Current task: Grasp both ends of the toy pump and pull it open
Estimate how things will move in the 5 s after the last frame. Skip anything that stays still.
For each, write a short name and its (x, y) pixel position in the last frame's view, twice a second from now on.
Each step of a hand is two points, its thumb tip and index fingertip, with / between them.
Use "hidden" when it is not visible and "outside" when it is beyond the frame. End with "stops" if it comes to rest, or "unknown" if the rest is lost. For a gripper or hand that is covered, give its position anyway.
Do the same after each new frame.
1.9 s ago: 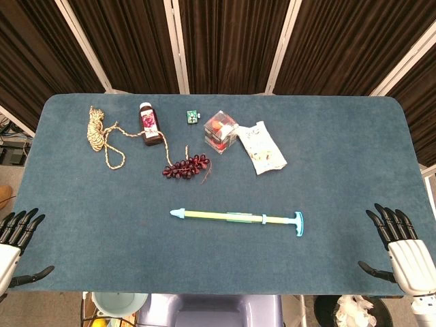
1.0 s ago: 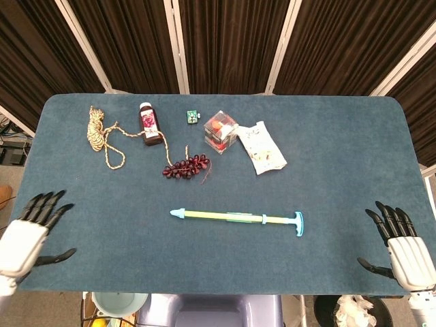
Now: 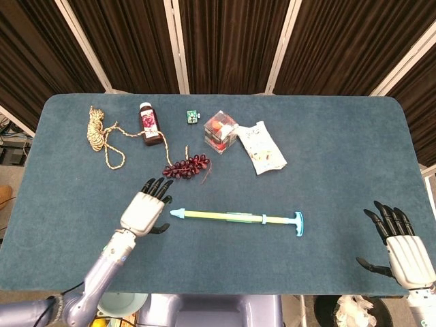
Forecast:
blue and yellow toy pump: (238, 217) (238, 217) (238, 217) (236, 208) (230, 212) (221, 218) (217, 217) stops
left robot hand: (169, 225)/(171, 201) (183, 225)/(186, 202) (192, 223)/(195, 202) (194, 223)/(195, 206) (188, 227)/(190, 209) (176, 230)/(179, 212) (174, 229)/(176, 210) stops
right robot hand: (356, 258)/(364, 209) (356, 258)/(364, 210) (356, 258)/(364, 209) (356, 258)/(364, 209) (355, 258)/(362, 212) (341, 253)/(346, 224) (308, 249)/(312, 227) (284, 235)/(289, 217) (270, 227)/(277, 211) (263, 223)/(270, 208) (260, 221)/(267, 207)

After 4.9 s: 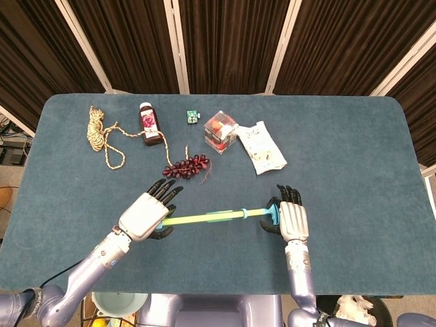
blue and yellow toy pump: (215, 217) (214, 217) (214, 217) (214, 217) (215, 216) (220, 209) (230, 204) (242, 200) (246, 199) (265, 198) (278, 197)
left robot hand: (172, 228)/(174, 210) (172, 228)/(174, 210) (172, 228)/(174, 210) (172, 228)/(174, 210) (171, 227)/(172, 209) (167, 226)/(165, 210) (159, 227)/(156, 212) (152, 228)/(149, 213) (149, 229)/(146, 214) (140, 235)/(144, 201) (118, 239)/(122, 189)
right robot hand: (260, 221)/(267, 207) (259, 221)/(266, 206) (257, 221)/(265, 207) (260, 219)/(265, 208) (265, 215)/(270, 206) (279, 203)/(284, 193) (307, 192)/(313, 182) (336, 185)/(342, 175) (346, 184)/(352, 175) (351, 190)/(368, 165) (348, 204)/(367, 167)

